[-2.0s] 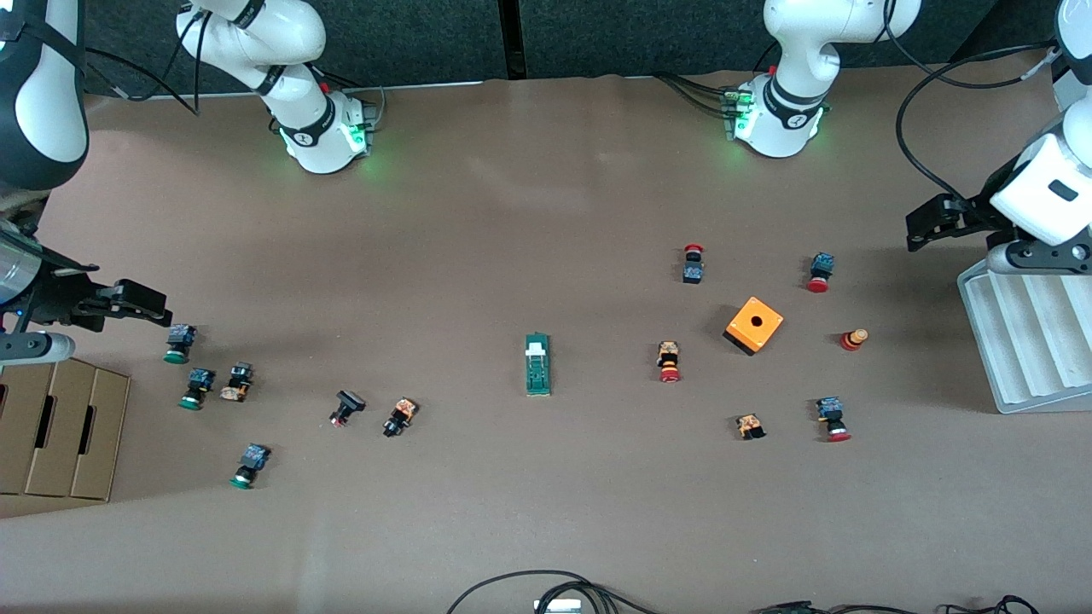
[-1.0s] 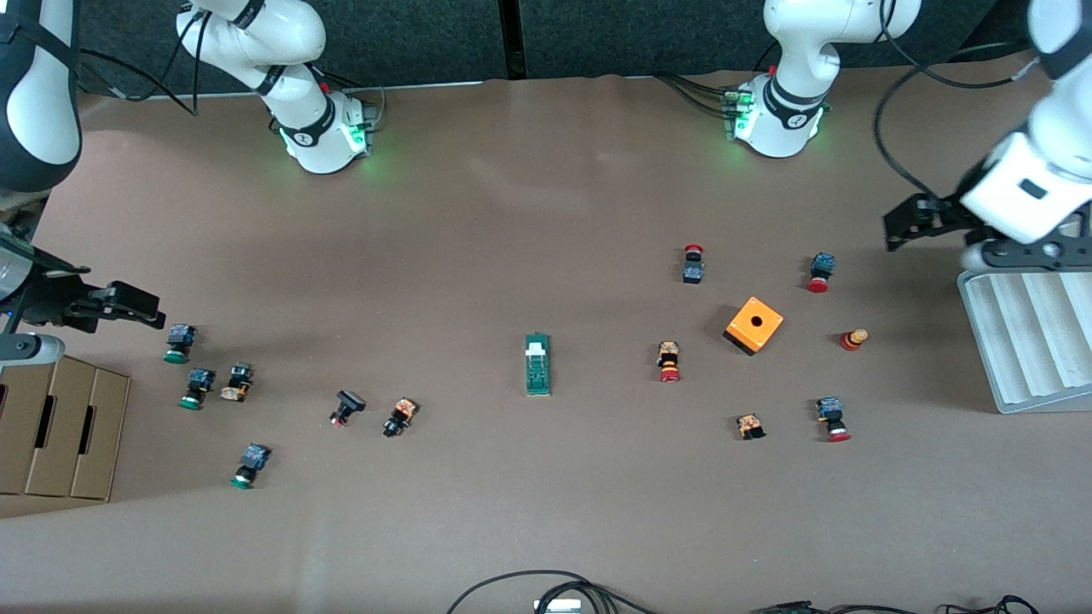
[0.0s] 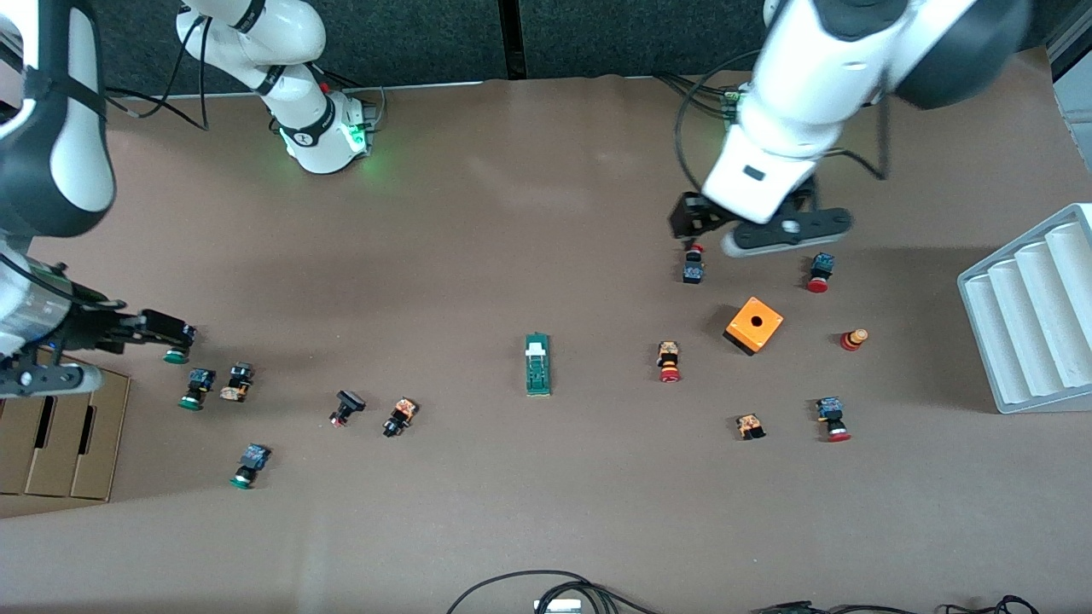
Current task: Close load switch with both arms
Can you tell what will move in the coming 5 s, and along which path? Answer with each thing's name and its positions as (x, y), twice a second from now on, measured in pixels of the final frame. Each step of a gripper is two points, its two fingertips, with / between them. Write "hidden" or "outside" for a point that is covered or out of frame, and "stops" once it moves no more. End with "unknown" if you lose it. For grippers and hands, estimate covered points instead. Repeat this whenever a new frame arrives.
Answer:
robot's left gripper: (687, 245)/(751, 234) (623, 257)/(682, 240) (562, 277)/(615, 256) (523, 279)/(573, 261) (507, 286)/(552, 271) (515, 301)/(558, 290) (514, 310)/(556, 303) (517, 321)/(558, 317) (519, 330)/(556, 328) (518, 335)/(551, 334) (521, 339)/(552, 339)
robot's right gripper: (125, 350)/(185, 346) (205, 384)/(256, 376) (266, 392)/(318, 377) (272, 396)/(323, 376) (288, 399)/(337, 375) (321, 391)/(362, 355) (338, 391)/(371, 347) (399, 390)/(424, 343) (433, 395)/(454, 349) (466, 390)/(483, 346) (500, 383)/(512, 339)

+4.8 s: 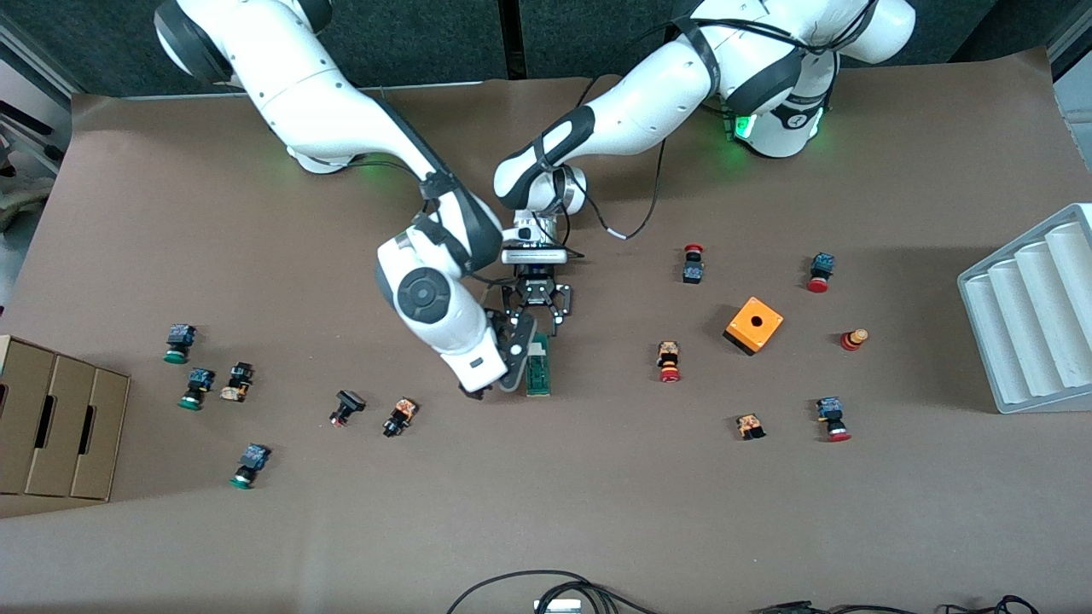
robot's right gripper: (488, 386)/(502, 341) (506, 386)/(518, 342) (522, 384)/(533, 342) (530, 381)/(539, 340) (529, 383)/(538, 342) (528, 384)/(537, 344) (530, 380)/(538, 345) (532, 378)/(539, 346) (534, 374)/(540, 347) (533, 375)/(538, 352) (531, 379)/(537, 356)

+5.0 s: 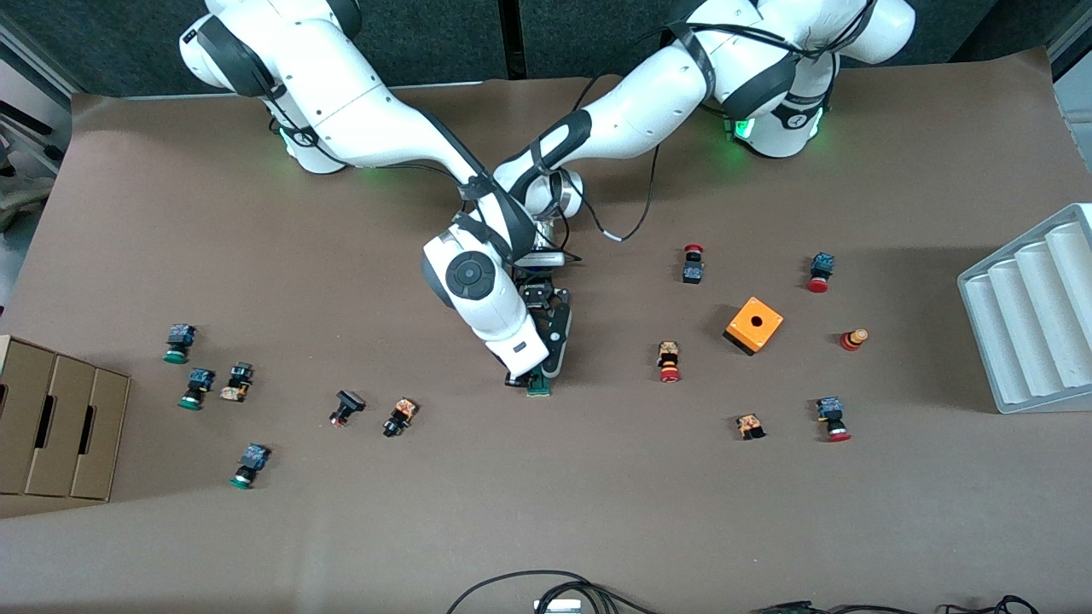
robot's right gripper: (531, 379)/(537, 356) (530, 382)/(535, 361) (531, 381)/(536, 361) (533, 380)/(537, 362) (534, 381)/(538, 364) (535, 383)/(539, 366) (536, 385)/(540, 369) (537, 389)/(541, 372) (538, 393)/(542, 376) stops

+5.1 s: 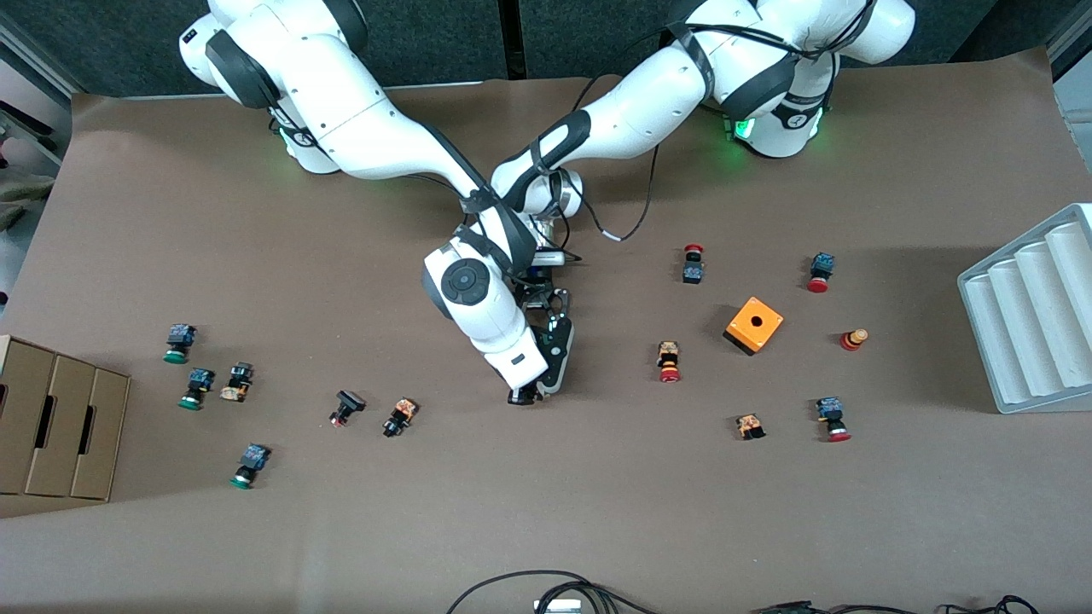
robot's right gripper: (538, 398)/(542, 381) (538, 399)/(543, 383) (538, 399)/(543, 383) (538, 399)/(543, 383) (539, 399)/(543, 383) (539, 400)/(543, 383) (533, 413)/(543, 380) (536, 420)/(549, 377) (521, 410)/(536, 363) (441, 423)/(474, 369) (317, 422)/(366, 376)

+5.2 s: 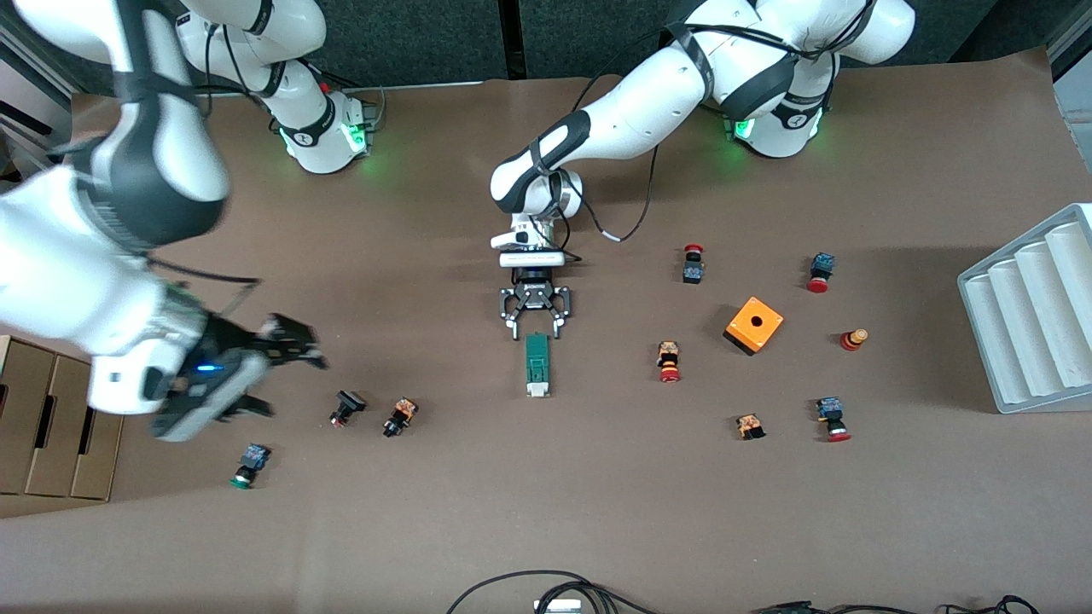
robot's left gripper: (517, 343)/(554, 341) (517, 343)/(559, 339) (512, 337)/(555, 331) (514, 332)/(557, 325) (515, 326)/(559, 321) (521, 316)/(565, 314) (542, 304)/(587, 314) (569, 299)/(621, 315) (642, 303)/(702, 324) (762, 299)/(833, 312) (872, 272)/(947, 282)
robot's right gripper: (272, 411)/(321, 368) (143, 397)/(200, 366) (111, 386)/(170, 371) (113, 364)/(172, 357) (87, 332)/(154, 327) (91, 334)/(155, 331) (72, 328)/(135, 329) (63, 314)/(124, 320) (72, 314)/(133, 319) (82, 315)/(142, 320) (91, 318)/(151, 322)

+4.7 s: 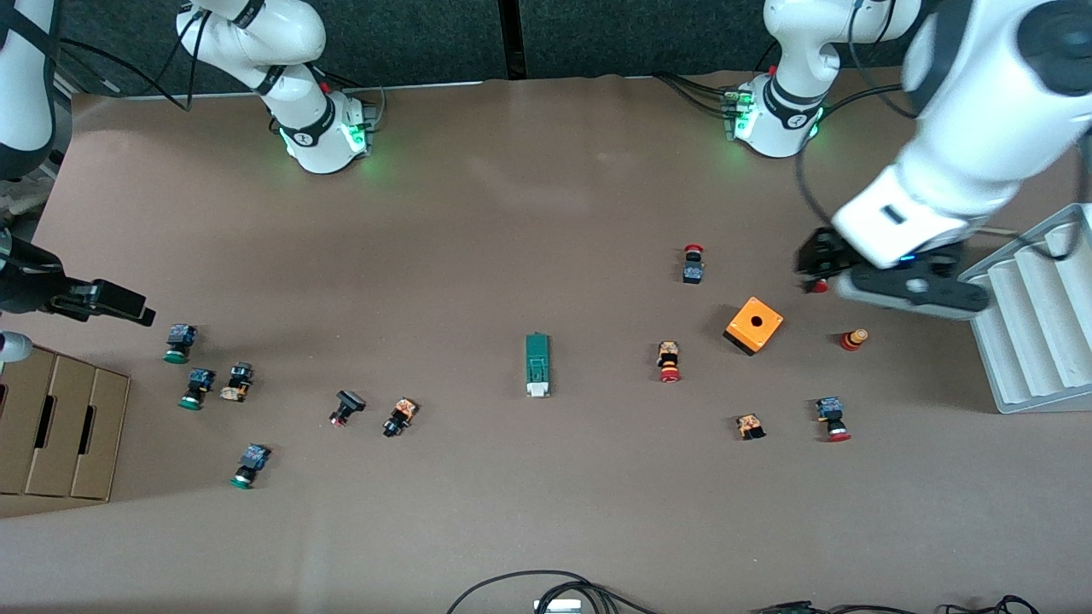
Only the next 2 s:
robot's left gripper: (812, 288)/(886, 301) (887, 261)/(959, 269) (950, 252)/(1020, 258) (957, 254)/(1028, 259) (962, 265)/(1034, 270)

